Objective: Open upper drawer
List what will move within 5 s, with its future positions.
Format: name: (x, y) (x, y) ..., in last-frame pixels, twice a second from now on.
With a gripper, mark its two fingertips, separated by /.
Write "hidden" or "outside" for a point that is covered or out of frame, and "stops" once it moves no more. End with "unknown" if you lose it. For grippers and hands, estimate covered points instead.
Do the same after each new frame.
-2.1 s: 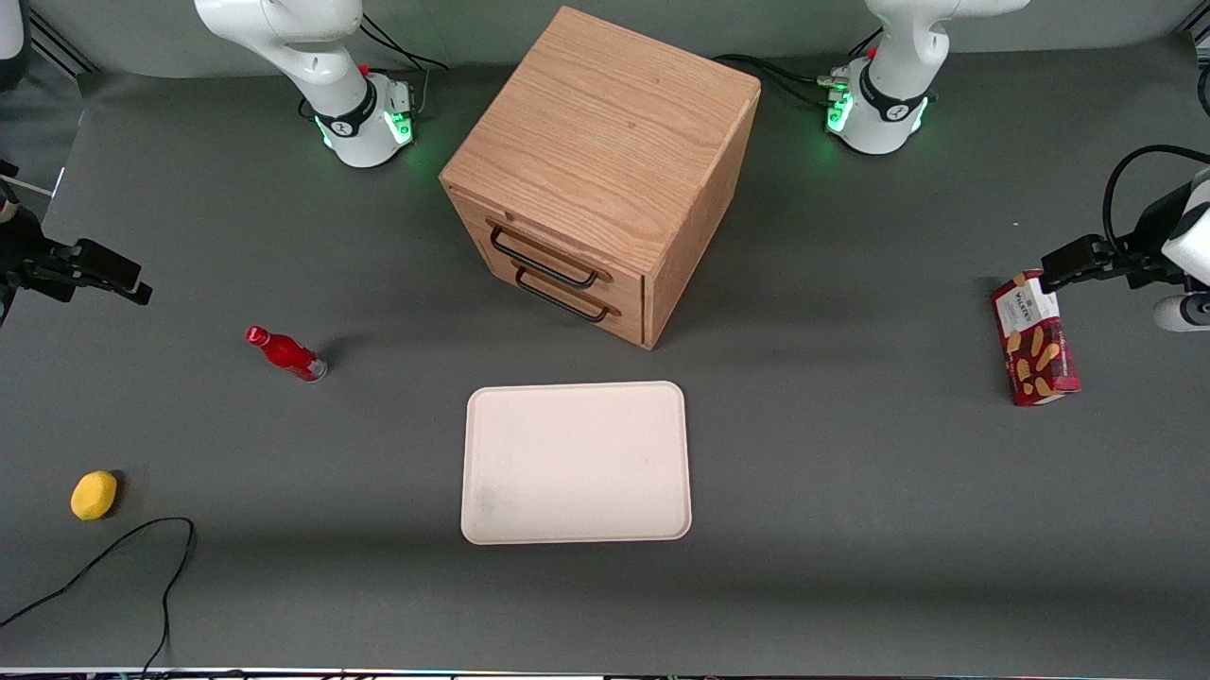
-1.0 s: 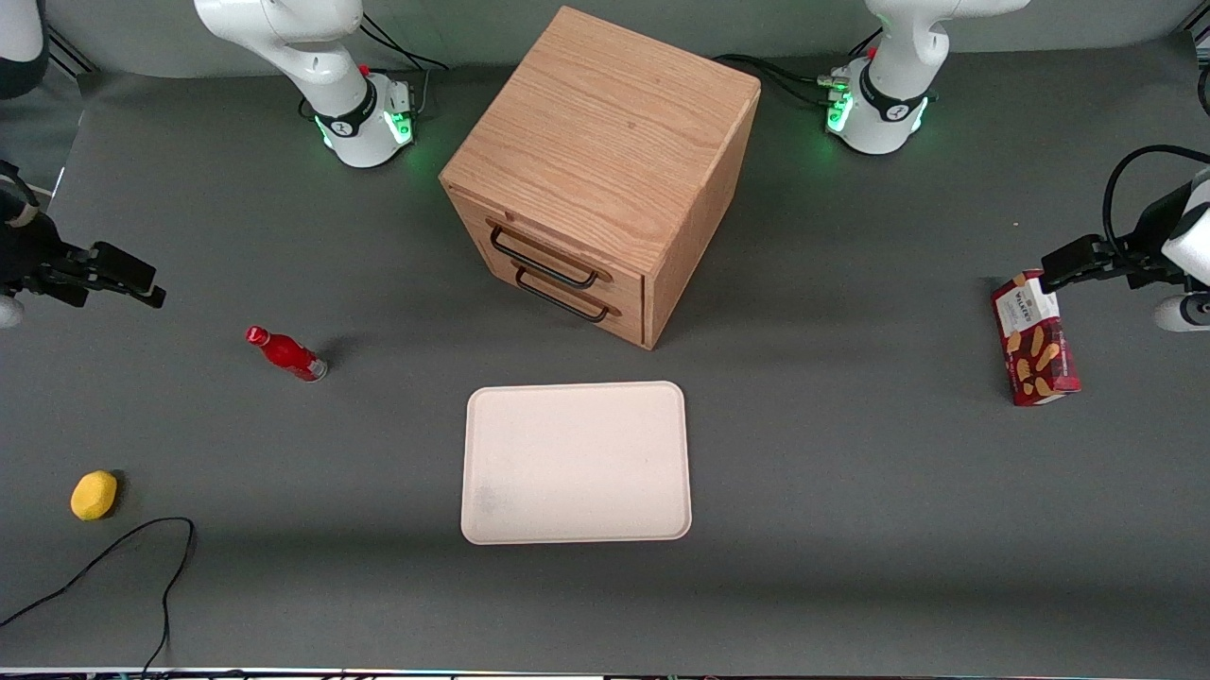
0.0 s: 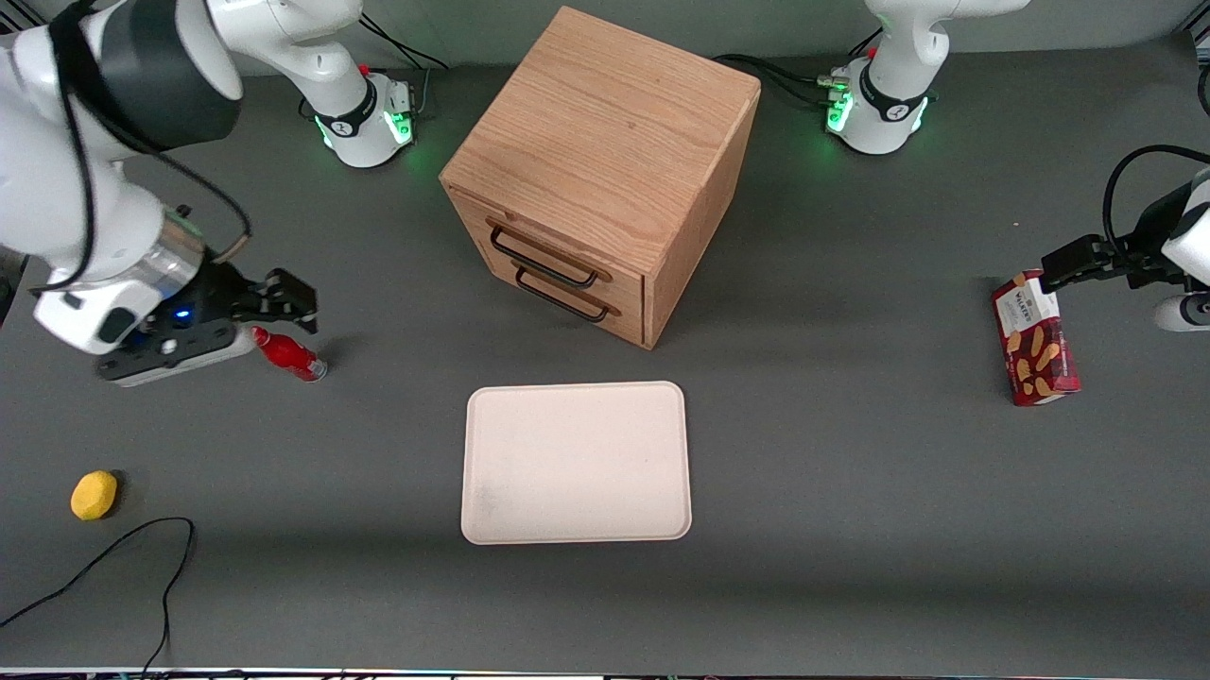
gripper: (240, 349)/(312, 328) (338, 326)/(404, 288) (419, 305)/(476, 262) (438, 305)/(489, 256) (461, 293)/(509, 242) (480, 281)/(525, 229) (485, 281)/(524, 224) (485, 281)/(522, 224) (486, 283)/(522, 227) (491, 294)/(526, 240) (494, 301)/(529, 249)

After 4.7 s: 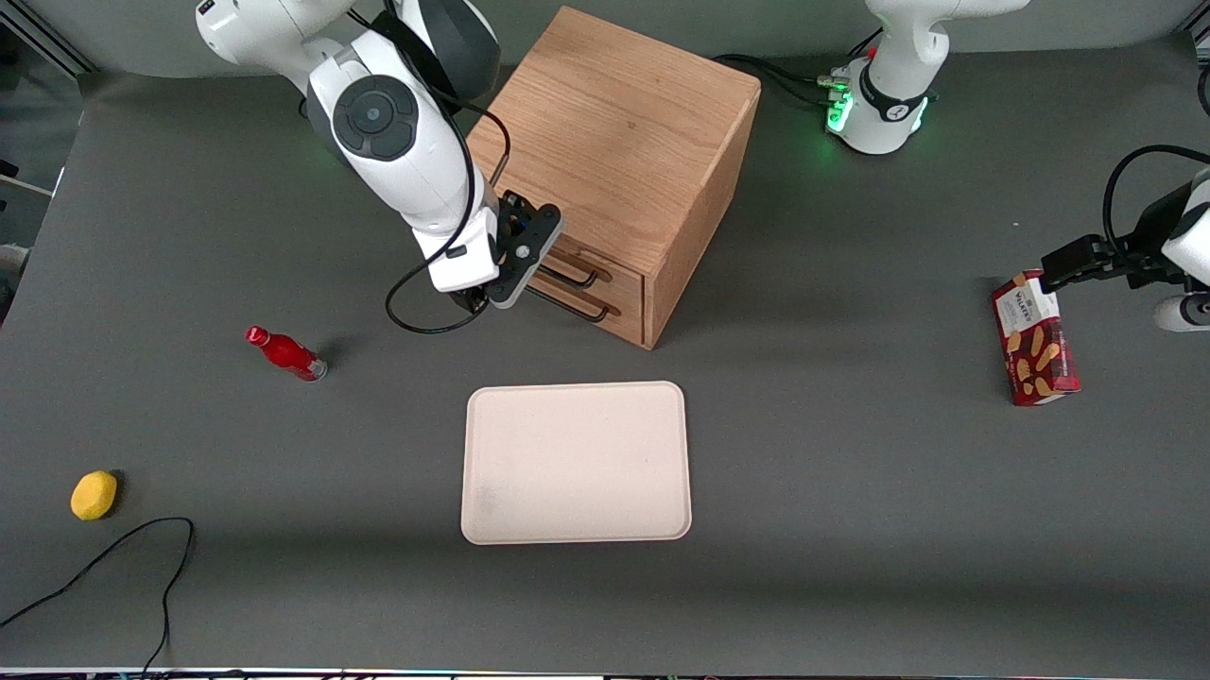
gripper: (492, 299)/(528, 246) (496, 303)/(531, 252) (501, 307)/(535, 257) (501, 309)/(535, 259) (506, 314)/(540, 264) (509, 318)/(542, 269) (512, 326)/(544, 277) (512, 327)/(544, 278) (511, 326)/(543, 277) (506, 322)/(538, 273) (501, 327)/(533, 277)

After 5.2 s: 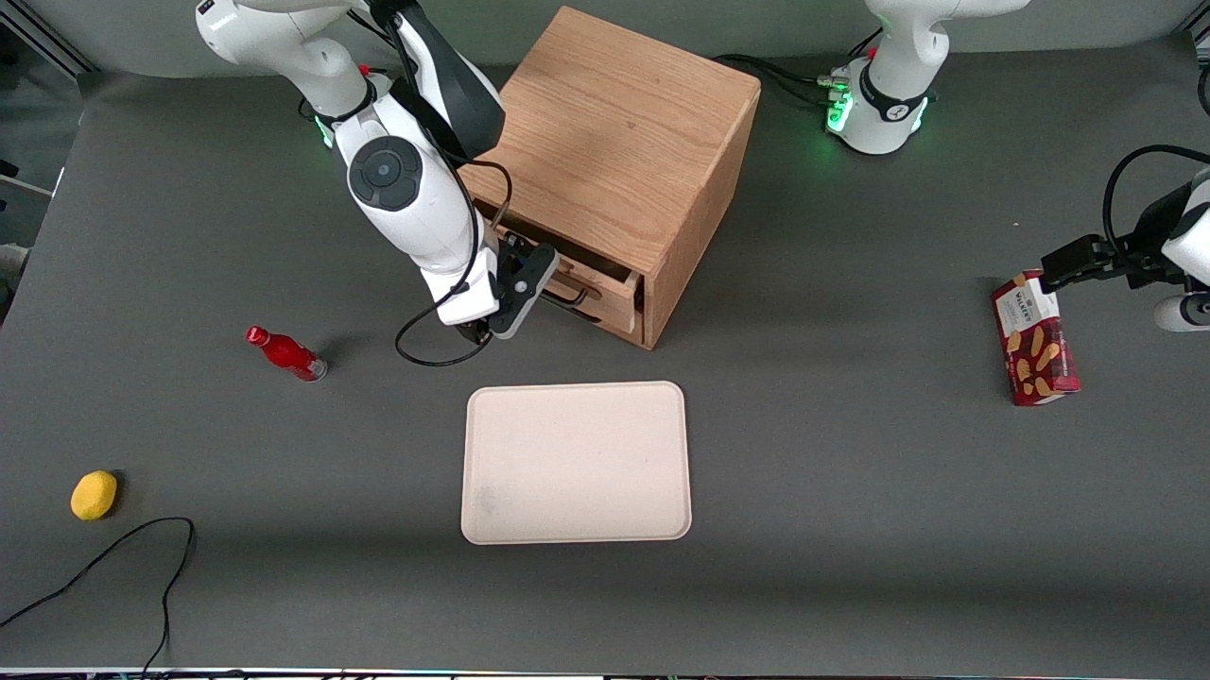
wooden upper drawer with black handle: (592, 191) (588, 196) (583, 206) (577, 215) (572, 224) (566, 233) (559, 246) (554, 254) (548, 265) (541, 276) (537, 284)
gripper: (497, 331)/(529, 281) (498, 344)/(530, 294) (491, 353)/(525, 304) (483, 363)/(518, 313) (474, 378)/(509, 328) (465, 384)/(501, 334) (452, 394)/(488, 343) (446, 402)/(482, 351) (441, 416)/(478, 366) (430, 428)/(469, 378) (424, 437)/(464, 387)

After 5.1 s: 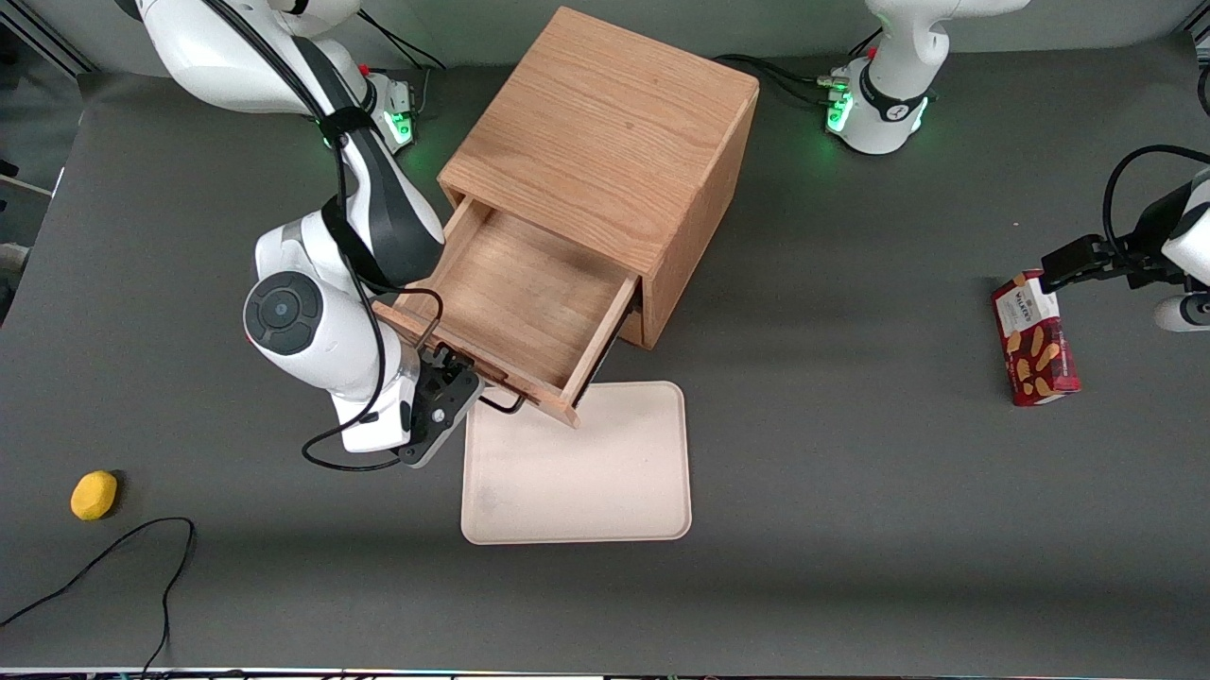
wooden upper drawer with black handle: (537, 285) (529, 297) (524, 306) (521, 311) stops
gripper: (424, 438)/(464, 388) (417, 448)/(458, 398) (407, 455)/(449, 406) (402, 460)/(443, 410) (399, 467)/(440, 417) (394, 462)/(435, 410) (368, 452)/(413, 398) (330, 416)/(386, 363) (263, 374)/(327, 325) (190, 341)/(261, 303) (144, 321)/(223, 290)

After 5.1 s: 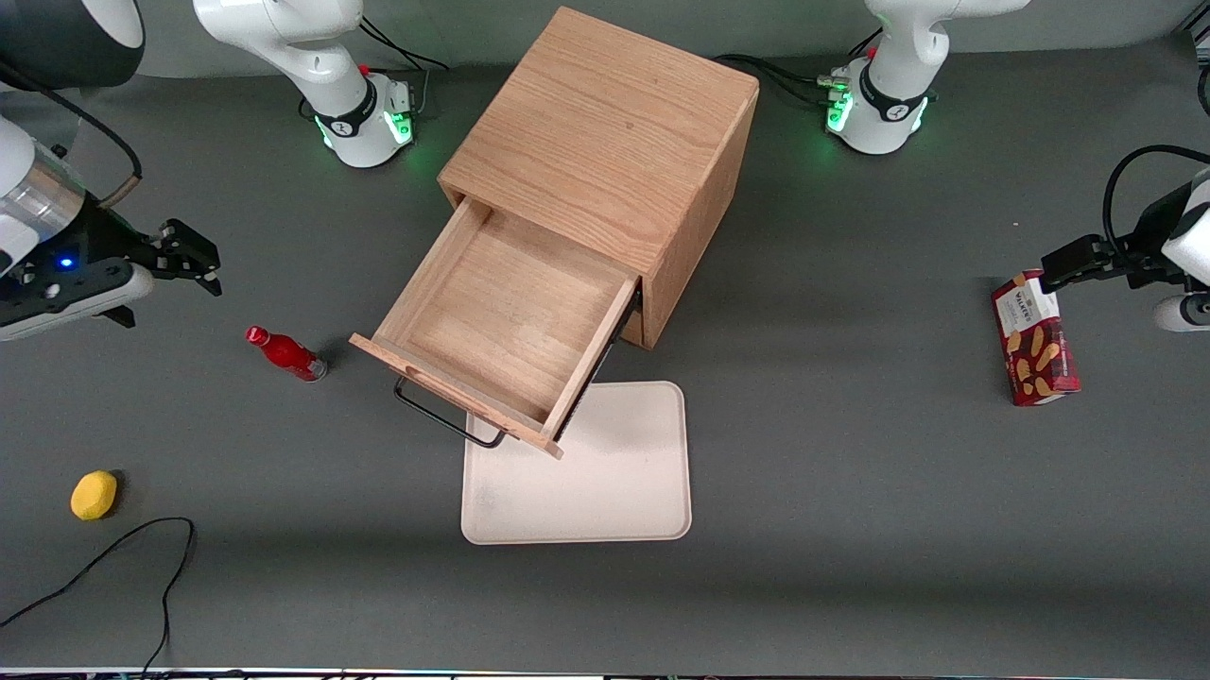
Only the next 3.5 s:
gripper: (137, 320)/(216, 291) (101, 315)/(181, 303) (70, 311)/(144, 309) (55, 331)/(132, 330) (44, 328)/(121, 329) (51, 315)/(126, 316) (58, 314)/(133, 314) (64, 309)/(138, 308)

